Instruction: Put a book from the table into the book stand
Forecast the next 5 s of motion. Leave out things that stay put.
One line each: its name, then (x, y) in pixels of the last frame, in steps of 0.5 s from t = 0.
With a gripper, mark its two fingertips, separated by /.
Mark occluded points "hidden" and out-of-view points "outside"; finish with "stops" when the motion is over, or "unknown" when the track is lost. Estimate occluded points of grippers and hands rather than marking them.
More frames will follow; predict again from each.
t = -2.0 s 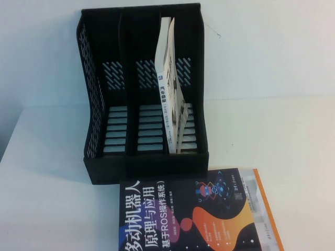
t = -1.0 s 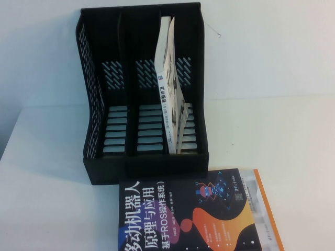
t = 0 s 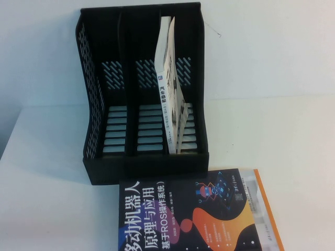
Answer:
dark illustrated robotics book: (185, 218) (185, 218) (185, 218) (185, 218) (185, 218) (185, 218) (184, 218) (181, 218) stops
robot's left gripper: outside outside outside outside (28, 182)/(28, 182) (89, 207)/(89, 207) (94, 198)/(94, 198) (92, 200)/(100, 199) (99, 222)/(116, 216) (116, 224)/(133, 213) (138, 223)/(150, 210)
robot's right gripper: outside outside outside outside outside (281, 214)/(281, 214) (254, 221)/(254, 221) (247, 223)/(247, 223) (250, 223)/(250, 223) (289, 181)/(289, 181) (321, 159)/(321, 159)

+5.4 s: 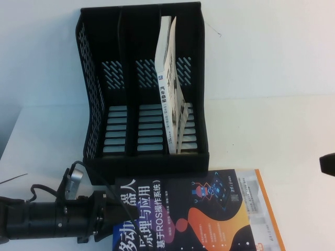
dark illustrated robotics book: (181, 218) (176, 218) (167, 218) (177, 218) (177, 218) (174, 218) (165, 216) (141, 205) (111, 156) (80, 106) (79, 82)
white and orange ROS2 book: (204, 218) (199, 218) (191, 218) (202, 217) stops
robot's left gripper: (149, 220)/(154, 212) (149, 219)/(153, 213) (129, 219)/(132, 212) (148, 217)/(150, 214) (148, 217)/(150, 213) (146, 217)/(148, 214) (138, 210)/(140, 207) (123, 185)/(126, 184) (82, 106)/(87, 105) (39, 62)/(46, 60) (64, 29)/(69, 25)
robot's right gripper: (322, 164)/(322, 164) (323, 165)/(323, 165) (323, 170)/(323, 170) (292, 200)/(292, 200) (260, 230)/(260, 230) (254, 235)/(254, 235) (254, 235)/(254, 235) (253, 229)/(253, 229) (265, 196)/(265, 196) (319, 198)/(319, 198) (334, 207)/(334, 207)

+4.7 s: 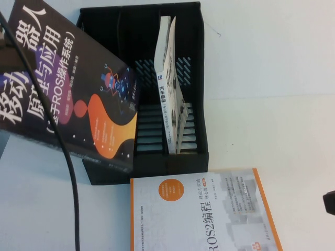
dark illustrated robotics book: (68, 86) (87, 80) (105, 73) (107, 74) (95, 75) (97, 66) (114, 66) (121, 78) (127, 90) stops
thin white paperback: (170, 86) (173, 85) (176, 84) (185, 84) (189, 84) stops
robot's left gripper: (49, 44)/(55, 41) (67, 16)/(72, 12) (107, 21)/(113, 19) (105, 30)/(111, 28) (91, 25)/(98, 24) (103, 2)/outside (133, 18)/(139, 17) (129, 14)/(150, 11) outside outside outside
robot's right gripper: (329, 203)/(329, 203) outside outside outside outside outside outside outside (334, 213)/(334, 213) outside outside

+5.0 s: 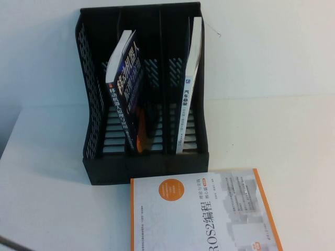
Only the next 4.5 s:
robot's left gripper: outside outside (9, 194)/(9, 194) (20, 220)/(20, 220) outside stops

